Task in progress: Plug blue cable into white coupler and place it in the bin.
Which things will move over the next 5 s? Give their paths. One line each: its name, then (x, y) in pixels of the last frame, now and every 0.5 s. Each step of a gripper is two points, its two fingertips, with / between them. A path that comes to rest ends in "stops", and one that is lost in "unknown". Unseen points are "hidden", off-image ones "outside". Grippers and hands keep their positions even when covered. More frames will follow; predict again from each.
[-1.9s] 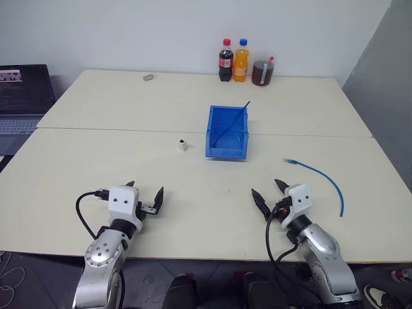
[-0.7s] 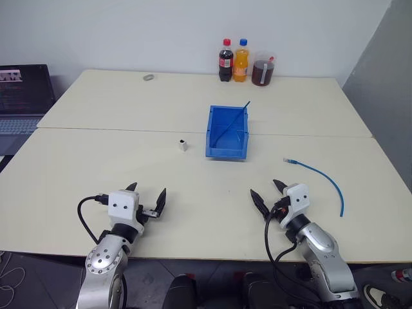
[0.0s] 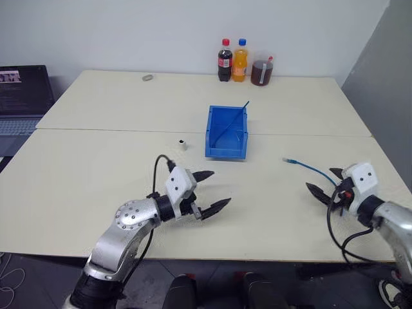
blue network cable: (324, 176) (324, 176) (325, 176) (315, 174) (289, 179) (261, 185) (234, 191) (235, 191) (244, 184) (262, 162) (271, 139)
left gripper: (214, 173)/(231, 198) (238, 176)/(249, 207) (243, 178)/(253, 208) (210, 207)/(219, 236) (198, 201)/(208, 227) (189, 189)/(200, 212) (183, 178)/(195, 198) (191, 184)/(197, 195) (201, 186)/(203, 192) (212, 175)/(214, 178) (216, 166)/(218, 170)
right gripper: (306, 183)/(329, 169) (311, 180)/(330, 169) (319, 177)/(324, 173) (307, 171)/(309, 168) (284, 183)/(286, 175) (260, 197)/(262, 184) (236, 211)/(240, 192) (235, 206)/(240, 187) (231, 202)/(237, 184) (226, 191)/(235, 179) (218, 171)/(227, 165)

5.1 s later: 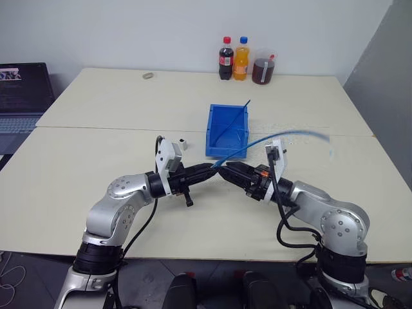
blue network cable: (272, 136) (268, 136) (268, 139) (271, 138) (266, 138) (272, 137) (270, 136) (272, 137) (273, 139) (277, 141) (288, 146)
white coupler: (183, 145) (183, 145) (183, 145) (183, 145) (180, 145) (183, 144) (182, 143) (182, 143) (182, 143) (186, 152) (196, 194)
left gripper: (216, 165)/(218, 170) (215, 165)/(216, 170) (216, 165)/(218, 169) (216, 164)/(219, 167) (200, 174)/(209, 191) (157, 159)/(177, 172) (165, 144)/(184, 155) (176, 139)/(191, 150) (181, 141)/(190, 148) (185, 150)/(192, 157) (197, 191)/(202, 203)
right gripper: (217, 168)/(226, 163) (212, 164)/(216, 161) (211, 158)/(213, 156) (214, 158)/(216, 156) (210, 161)/(212, 159) (216, 162)/(218, 160) (215, 162)/(217, 159) (217, 162)/(218, 159) (218, 163)/(220, 161) (221, 167)/(223, 164) (231, 178)/(234, 174)

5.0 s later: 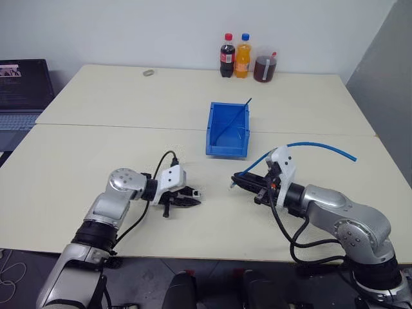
blue network cable: (288, 146) (267, 152) (242, 157) (235, 159) (227, 159) (221, 180) (215, 184) (216, 192) (230, 186) (241, 112) (243, 79)
white coupler: (196, 194) (200, 195) (199, 195) (199, 195) (197, 196) (197, 197) (196, 198) (197, 201) (203, 196) (215, 143) (223, 124)
left gripper: (197, 191)/(202, 203) (200, 191)/(205, 203) (200, 191)/(204, 202) (200, 191)/(204, 202) (198, 192)/(202, 203) (198, 193)/(202, 204) (196, 194)/(202, 205) (197, 196)/(203, 209) (195, 189)/(199, 215) (194, 139)/(208, 163) (197, 118)/(215, 140)
right gripper: (231, 178)/(234, 174) (213, 184)/(216, 179) (199, 189)/(201, 183) (196, 191)/(197, 185) (193, 192)/(194, 185) (192, 194)/(194, 187) (191, 195)/(192, 189) (192, 198)/(194, 191) (199, 191)/(201, 184) (214, 135)/(215, 130) (220, 112)/(220, 108)

